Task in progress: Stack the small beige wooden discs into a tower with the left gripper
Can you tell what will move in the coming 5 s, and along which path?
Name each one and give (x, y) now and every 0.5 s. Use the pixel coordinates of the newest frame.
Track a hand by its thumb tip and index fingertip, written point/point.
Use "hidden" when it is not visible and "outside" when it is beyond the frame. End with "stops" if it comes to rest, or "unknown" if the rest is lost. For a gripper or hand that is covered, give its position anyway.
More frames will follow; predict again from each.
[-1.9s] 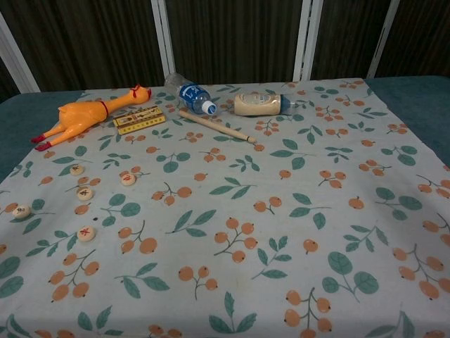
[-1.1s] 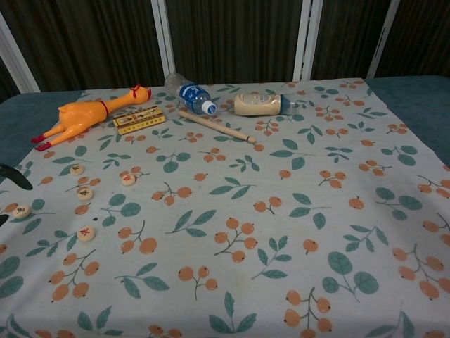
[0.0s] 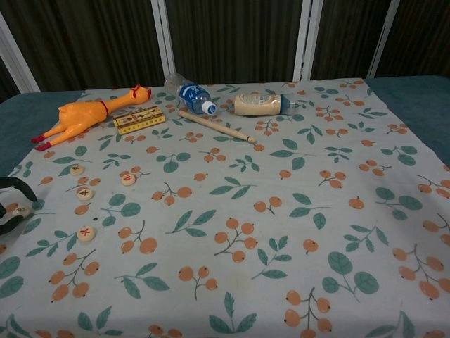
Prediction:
beige wooden disc with black character: (22, 211) (20, 213) (51, 210) (72, 215) (77, 224) (77, 229) (79, 229) (79, 229) stops
left robot hand: (22, 218)/(34, 200) (22, 220)/(30, 208) (50, 217)/(61, 204) (72, 224)/(83, 210) (78, 233)/(89, 219) (77, 238)/(89, 223) (80, 237)/(93, 221) (64, 236)/(79, 217) (49, 251)/(66, 231) (55, 253)/(72, 232) (51, 239)/(67, 218)

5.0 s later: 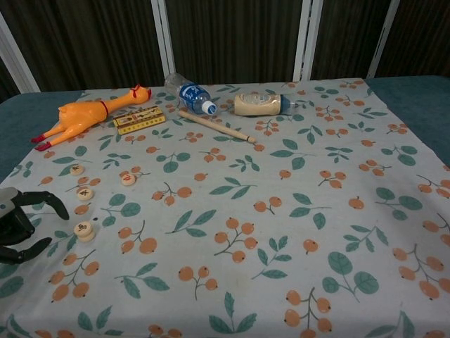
beige wooden disc with black character: (85, 194) (85, 194) (85, 194) (85, 194) (85, 194) (83, 198) (80, 211) (81, 221) (83, 224) stops
left robot hand: (51, 239)/(67, 218) (58, 207)/(70, 189) (72, 198)/(82, 181) (81, 201)/(89, 186) (84, 201)/(91, 188) (81, 206)/(89, 191) (76, 220)/(87, 204) (77, 229)/(88, 213) (78, 229)/(91, 210) (71, 188)/(85, 168) (69, 166)/(78, 149)

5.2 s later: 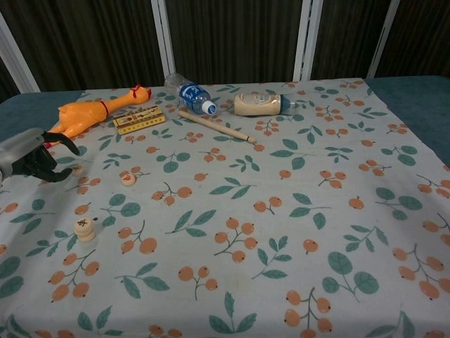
beige wooden disc with black character: (77, 170) (77, 170) (78, 170) (79, 169) (80, 168) (74, 185) (70, 214) (76, 218) (78, 219) stops
left robot hand: (71, 170)/(78, 154) (75, 175)/(81, 161) (74, 176)/(79, 165) (75, 175)/(80, 163) (76, 173)/(81, 162) (69, 192)/(78, 178) (64, 222)/(75, 207) (70, 226)/(81, 210) (72, 226)/(85, 210) (72, 212)/(88, 191) (81, 161)/(92, 144)

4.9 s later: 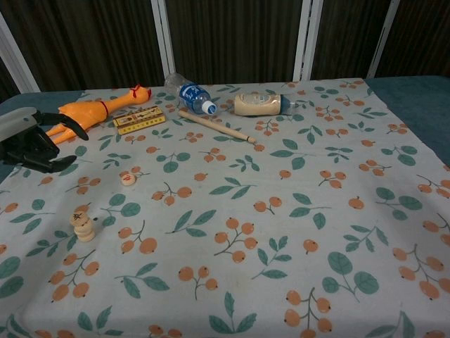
beige wooden disc with red character: (128, 180) (128, 180) (128, 180) (128, 180) (129, 181) (129, 181) (120, 167) (94, 185) (82, 205) (79, 213) (78, 214)
left robot hand: (75, 157)/(87, 139) (103, 177)/(111, 162) (118, 187)/(127, 173) (122, 187)/(127, 174) (126, 187)/(131, 175) (127, 188)/(132, 175) (117, 174)/(124, 161) (90, 193)/(100, 177) (78, 213)/(89, 197) (74, 221)/(86, 205) (73, 223)/(84, 207)

